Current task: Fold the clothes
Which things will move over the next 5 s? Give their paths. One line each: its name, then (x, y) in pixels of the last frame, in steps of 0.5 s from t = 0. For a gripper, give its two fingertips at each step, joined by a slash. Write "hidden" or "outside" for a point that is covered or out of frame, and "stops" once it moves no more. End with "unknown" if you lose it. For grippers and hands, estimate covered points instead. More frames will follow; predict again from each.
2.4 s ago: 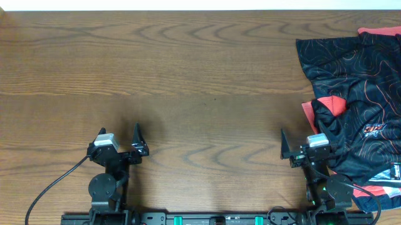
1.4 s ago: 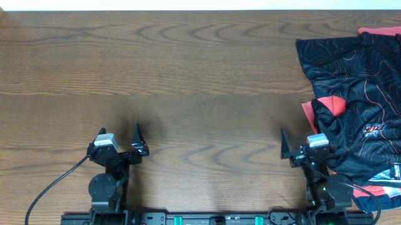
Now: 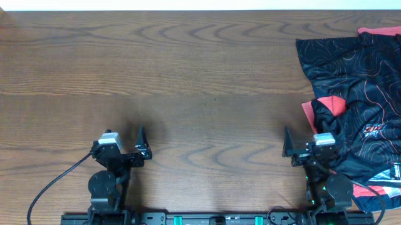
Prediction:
black patterned jersey: (362, 103) (362, 103) (362, 103) (361, 103) (354, 97) (324, 94) (278, 100) (274, 100) (275, 99) (277, 96) (278, 95)
robot's left gripper: (112, 132)/(142, 129) (110, 125)/(142, 120) (113, 125)/(144, 119) (113, 125)/(144, 119) (113, 124)/(144, 119) (113, 122)/(144, 117) (113, 118)/(145, 113) (140, 112)/(164, 104) (179, 116)/(195, 110) (173, 96)/(174, 96) (92, 52)/(92, 51)
robot's right gripper: (288, 127)/(323, 124) (296, 122)/(331, 123) (300, 119)/(333, 123) (334, 138)/(334, 138) (307, 94)/(307, 94) (216, 86)/(216, 86) (211, 96)/(239, 89) (280, 99)/(311, 104) (287, 103)/(319, 110) stops

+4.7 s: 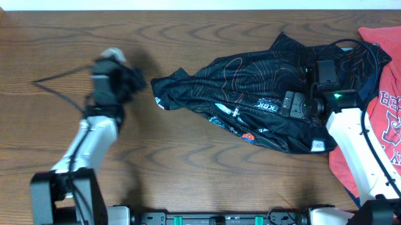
black patterned jersey: (278, 95) (278, 95) (278, 95) (276, 92) (198, 72) (186, 71) (185, 71) stops
robot's left gripper: (131, 64)/(131, 64) (121, 82)/(134, 71) (174, 98)/(191, 92) (170, 70)/(170, 69) (105, 54)/(126, 38) (159, 107)/(183, 95) (181, 112)/(200, 106) (175, 103)/(192, 99) (173, 99)/(184, 97) (174, 101)/(181, 99) (168, 108)/(169, 108)

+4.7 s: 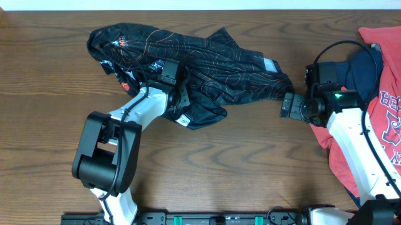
black patterned jersey: (185, 71) (182, 75) (174, 89) (174, 89) (174, 89) (174, 89) (174, 89) (178, 92) stops
robot's left gripper: (177, 100)/(178, 100) (155, 131)/(155, 131) (112, 143)/(112, 143) (110, 143)/(111, 143) (94, 150)/(94, 149) (99, 147)/(99, 146) (99, 147)/(99, 146) (101, 162)/(108, 153) (104, 171)/(122, 151) (129, 158)/(129, 158) (121, 150)/(122, 150)
robot's right gripper: (286, 108)/(318, 115) (286, 110)/(318, 118) (274, 108)/(301, 119) (259, 102)/(280, 113) (261, 98)/(279, 109) (261, 101)/(277, 111) (272, 109)/(272, 109) (294, 114)/(297, 115) (288, 114)/(296, 118) (287, 116)/(295, 120) (280, 113)/(289, 117)

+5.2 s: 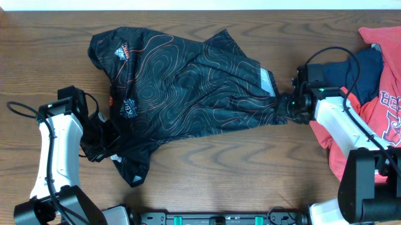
robot's left gripper: (121, 150)/(122, 150) (121, 150)/(122, 149) (121, 150)/(122, 149) (121, 150)/(122, 149) (119, 149)/(120, 148) (114, 139)/(115, 138) stops
robot's right gripper: (276, 108)/(285, 112) (269, 103)/(279, 108) (273, 106)/(274, 107) (281, 116)/(281, 117) (297, 113)/(297, 113) (294, 113)/(302, 116) (274, 122)/(287, 128) (269, 128)/(280, 134) (278, 135)/(279, 135) (281, 129)/(288, 133) (271, 132)/(280, 137)

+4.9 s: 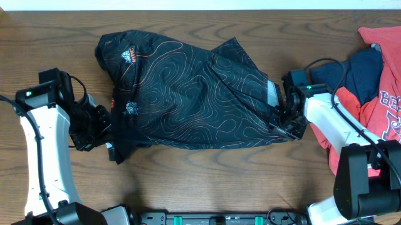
black patterned jersey: (184, 95) (184, 95) (184, 95) (180, 89) (201, 78) (275, 96) (281, 101) (281, 103) (281, 103) (280, 104) (273, 93)
robot's left gripper: (114, 138)/(115, 138) (114, 138)/(115, 137) (115, 138)/(115, 137) (112, 131)/(112, 130) (68, 62)/(69, 61) (79, 70)/(80, 70) (171, 86)/(179, 84) (228, 114)/(244, 112) (255, 131)/(277, 127) (268, 136)/(271, 136) (226, 95)/(227, 95)
robot's right gripper: (271, 131)/(280, 136) (271, 135)/(280, 140) (276, 139)/(276, 139) (291, 107)/(291, 107) (334, 47)/(334, 47) (358, 44)/(358, 44) (351, 48)/(351, 48) (355, 50)/(355, 50) (354, 53)/(354, 53) stops

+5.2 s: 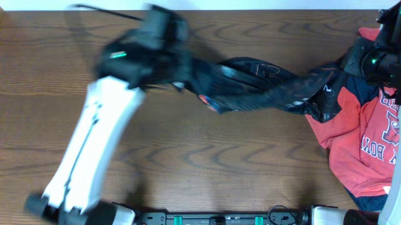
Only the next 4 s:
black patterned jersey: (268, 86) (187, 75) (194, 91) (207, 66) (169, 5) (211, 39) (237, 68) stops
robot's left gripper: (174, 66)/(174, 66) (55, 48)/(56, 47) (71, 19)/(72, 19) outside outside (112, 60)/(113, 59) (143, 106)/(144, 106) (167, 111)/(184, 106) (181, 111)/(198, 106)
robot's right gripper: (351, 55)/(351, 55) (376, 36)/(376, 36) (371, 20)/(371, 20) outside outside (351, 52)/(351, 52) (333, 99)/(333, 99) (330, 98)/(330, 98) (330, 98)/(330, 98)

